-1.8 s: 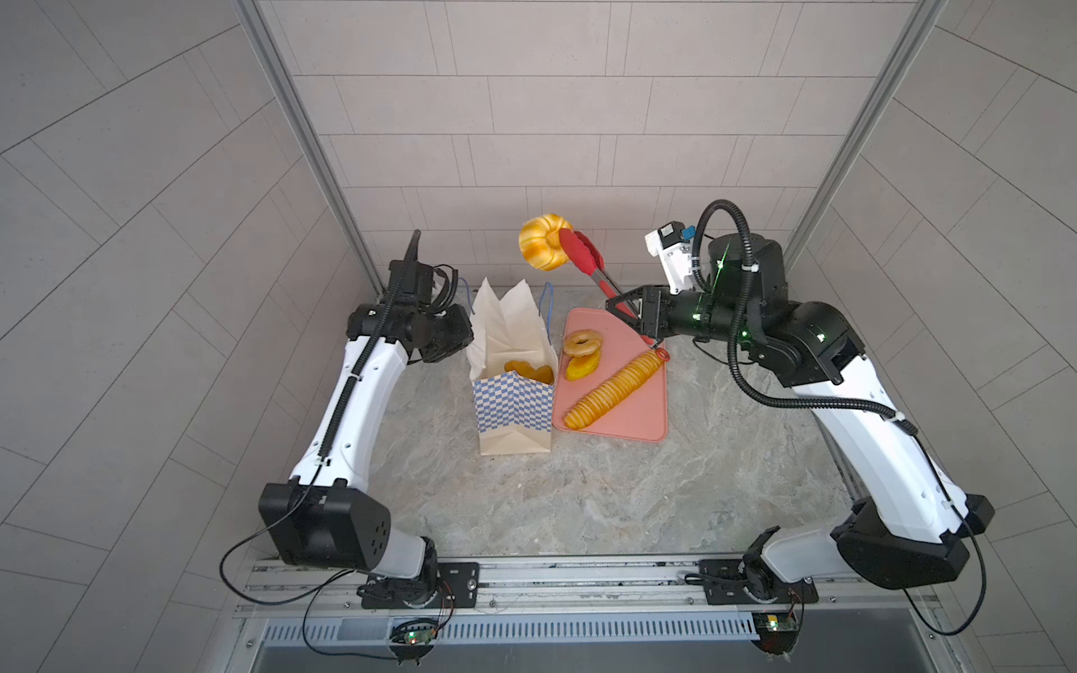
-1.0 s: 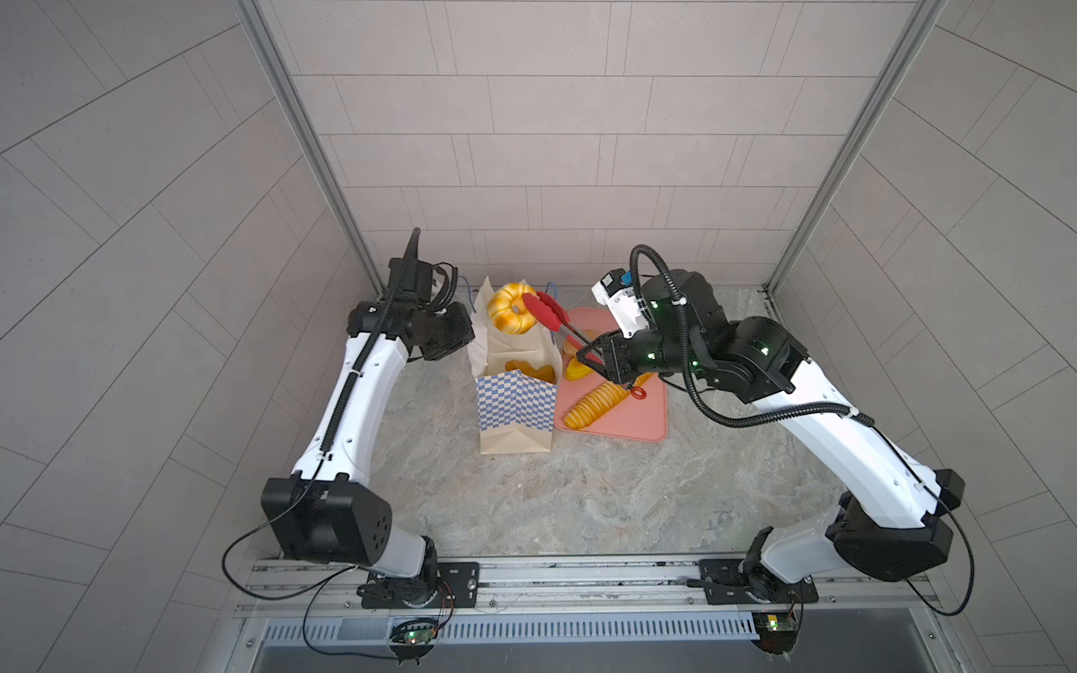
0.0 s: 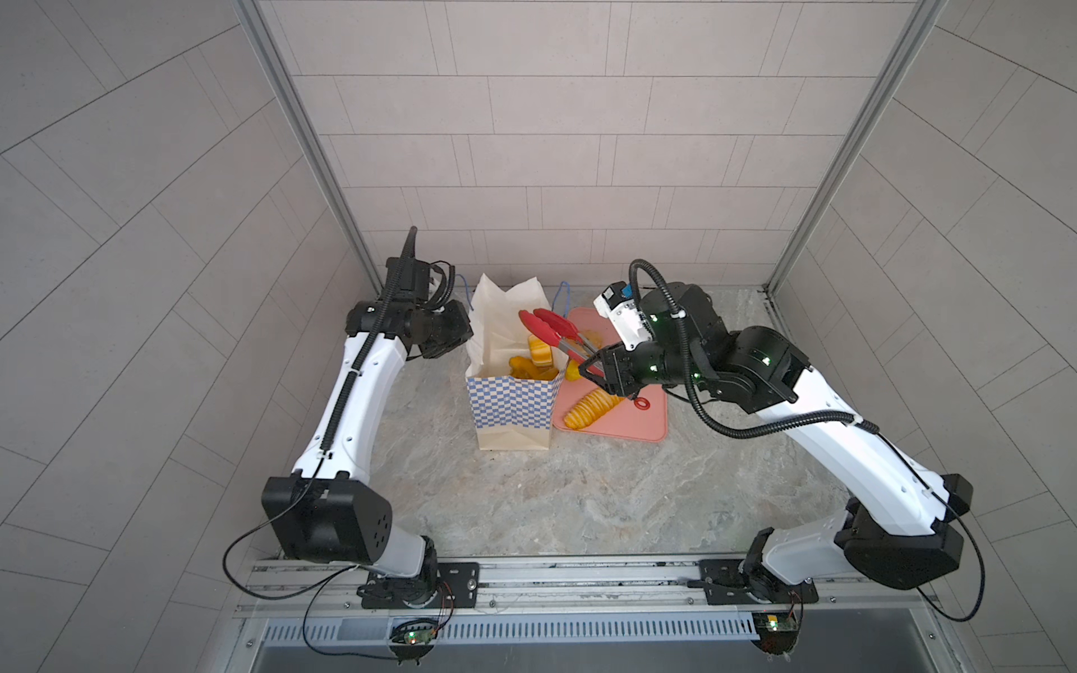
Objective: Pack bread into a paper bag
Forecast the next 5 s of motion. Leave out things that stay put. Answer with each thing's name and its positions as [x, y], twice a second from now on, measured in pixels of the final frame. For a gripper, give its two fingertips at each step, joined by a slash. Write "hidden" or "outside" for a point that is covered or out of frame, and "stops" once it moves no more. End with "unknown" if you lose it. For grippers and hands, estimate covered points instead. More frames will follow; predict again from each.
ring-shaped bread: [582, 343] [582, 343] [582, 343] [582, 343] [582, 343] [581, 343] [581, 343] [581, 342] [585, 341] [597, 335] [609, 317]
red tongs: [577, 348] [594, 313] [639, 297] [661, 311] [641, 334] [626, 345] [617, 352] [612, 353] [616, 353] [629, 347] [644, 335]
right gripper: [581, 368]/[596, 355] [594, 333]/[611, 322] [636, 312]/[650, 303] [655, 319]/[667, 311] [634, 340]/[645, 333] [619, 350]/[629, 343] [610, 356]/[620, 349] [606, 356]/[616, 349] [608, 354]/[618, 348] [620, 350]/[631, 343] [634, 339]/[646, 332]

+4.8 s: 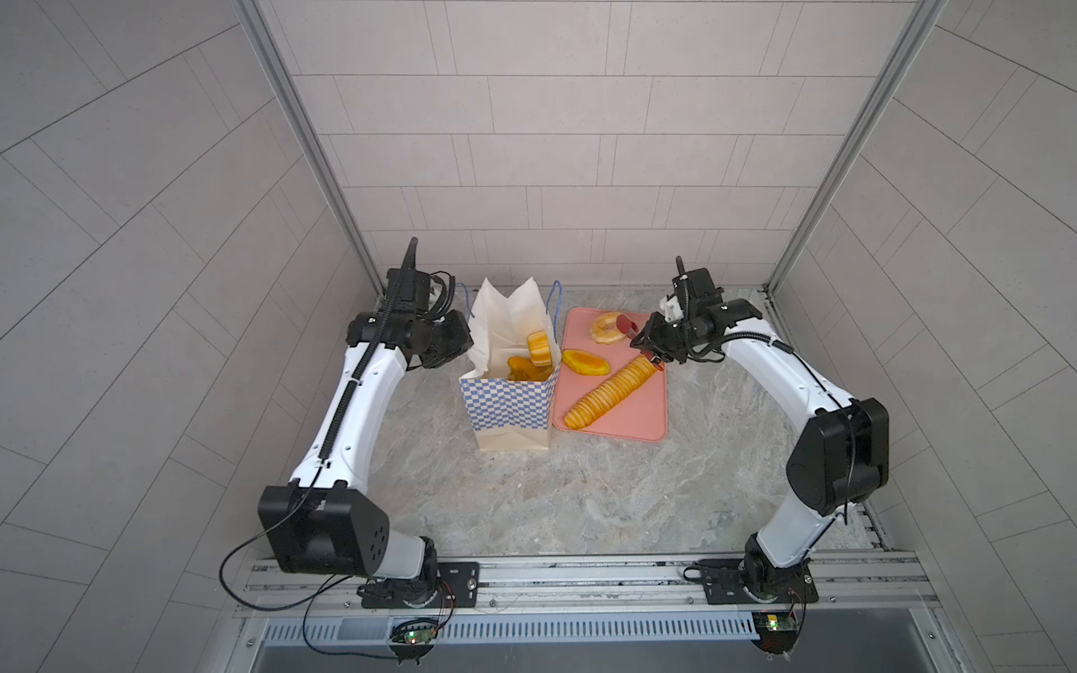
ring-shaped bread: [609, 328] [610, 296] [604, 267] [551, 259] [531, 282] [528, 313] [527, 335] [525, 368] hidden hidden hidden
red tongs: [641, 342] [649, 322] [651, 304] [610, 296] [588, 314] [581, 339] [577, 352] [574, 352] [583, 328] [626, 313] [676, 352]
right gripper: [631, 345]/[643, 338] [641, 328]/[654, 321] [645, 313]/[658, 306] [609, 316]/[623, 308] [589, 334]/[603, 324] [583, 356]/[597, 345] [577, 369]/[593, 355] [573, 370]/[595, 352] [583, 347]/[605, 332] [624, 329]/[646, 319] [668, 360]/[686, 350]

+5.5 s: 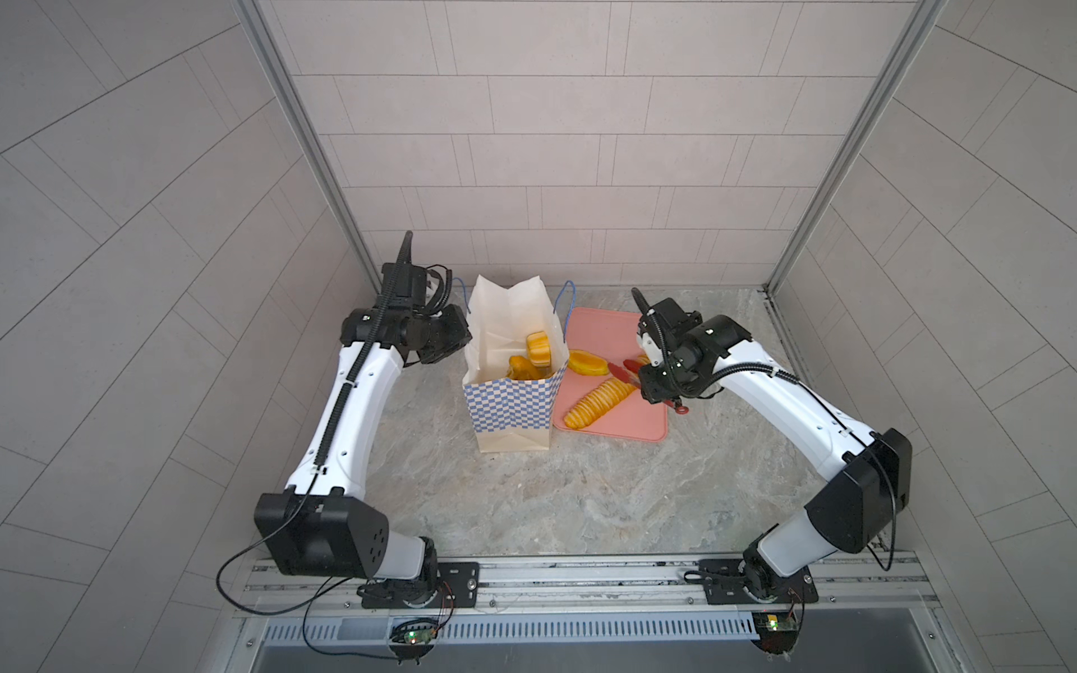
small yellow oval bread: [587, 363] [587, 363] [587, 363] [586, 362] [586, 362] [587, 358] [602, 342] [614, 321] [621, 300] [621, 272] [614, 246]
red tongs: [650, 385] [626, 385] [619, 381] [609, 376] [608, 374] [611, 372] [629, 362] [640, 348] [648, 333] [649, 313] [645, 297]
right gripper: [640, 385]/[651, 374] [616, 383]/[626, 371] [609, 379]/[617, 367] [600, 375]/[607, 363] [599, 372]/[606, 360] [602, 368]/[609, 358] [621, 358]/[629, 348] [633, 348]/[643, 338] [643, 340]/[655, 330] [644, 322]/[657, 313] [640, 309]/[654, 300]

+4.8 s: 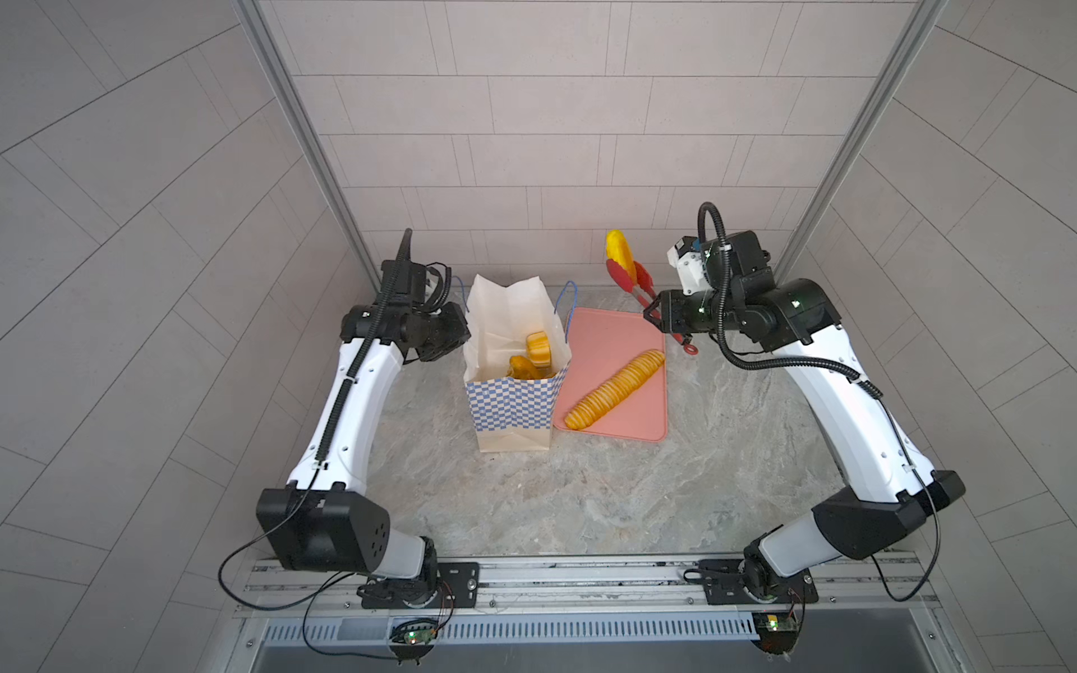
small yellow oval bread: [621, 257] [606, 232] [571, 240] [528, 272] [522, 303] [520, 343] [525, 366] hidden hidden hidden hidden
red tongs: [650, 303] [639, 290] [608, 296] [571, 321] [566, 344] [563, 352] [562, 348] [565, 325] [606, 306] [665, 315] [680, 368]
right gripper: [644, 313]/[658, 305] [634, 304]/[650, 294] [606, 313]/[623, 303] [570, 340]/[586, 328] [564, 362]/[581, 348] [560, 370]/[579, 353] [559, 366]/[579, 350] [562, 343]/[584, 330] [602, 323]/[624, 313] [657, 328]/[678, 319] [674, 375]/[689, 367]

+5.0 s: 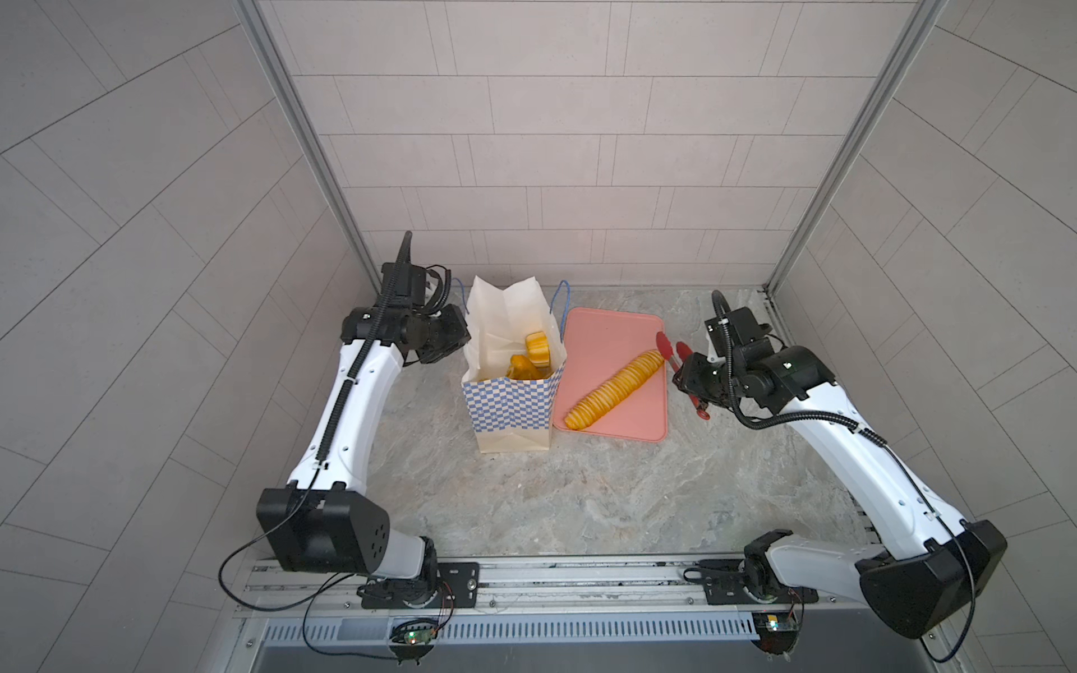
long ridged baguette: [614, 389] [614, 389] [614, 389] [613, 389] [611, 387] [612, 385] [613, 386] [617, 387] [621, 389] [627, 362] [633, 335]
red tongs: [682, 372] [669, 376] [658, 381] [650, 377] [644, 365] [644, 359] [643, 355] [645, 353] [646, 352] [655, 338] [663, 324]
right gripper: [675, 379]/[690, 370] [662, 379]/[676, 372] [652, 384]/[665, 376] [644, 377]/[658, 370] [639, 363]/[653, 357] [637, 356]/[651, 351] [634, 351]/[650, 348] [634, 351]/[650, 348] [634, 350]/[651, 348] [644, 341]/[660, 338] [654, 332]/[670, 327]

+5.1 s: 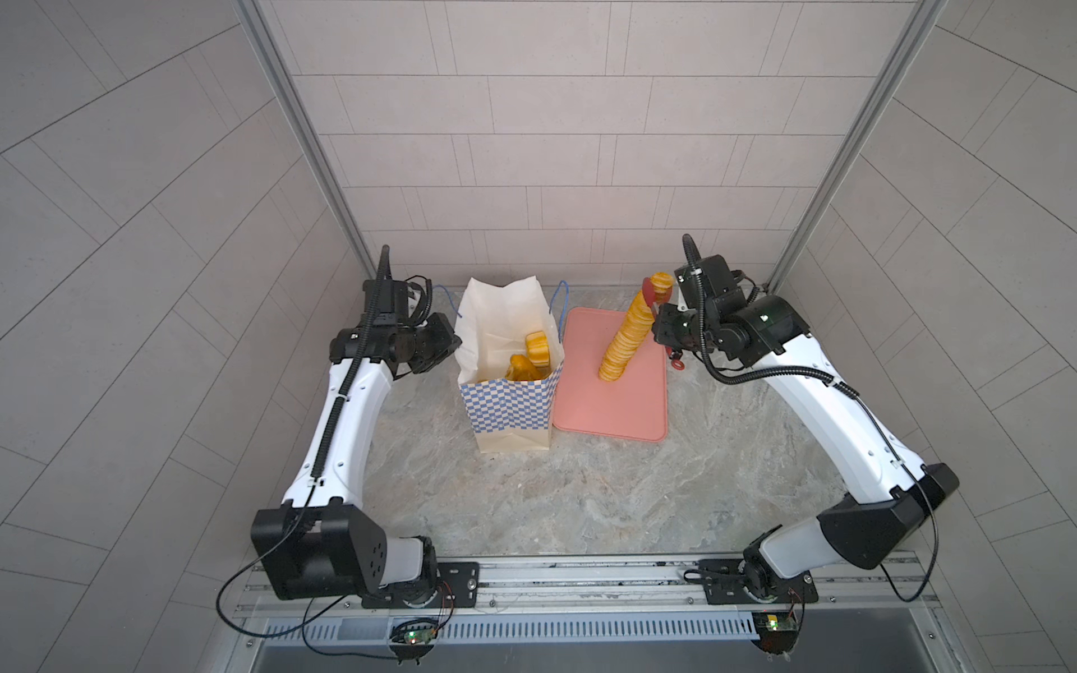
long ridged baguette: [634, 330] [633, 299] [643, 234] [638, 178] [587, 184] [548, 227] [530, 280] [529, 315] [526, 329] [512, 336] [507, 342]
red tongs: [665, 321] [665, 303] [683, 247] [687, 199] [646, 197] [603, 233] [574, 280] [564, 313] [554, 329] [535, 339] [535, 340]
right gripper: [656, 330]/[671, 325] [655, 313]/[671, 308] [673, 264]/[693, 259] [676, 220]/[698, 219] [636, 222]/[658, 219] [598, 257]/[619, 251] [572, 302]/[590, 293] [561, 330]/[578, 321] [551, 342]/[565, 333] [532, 349]/[546, 338] [531, 351]/[547, 339]

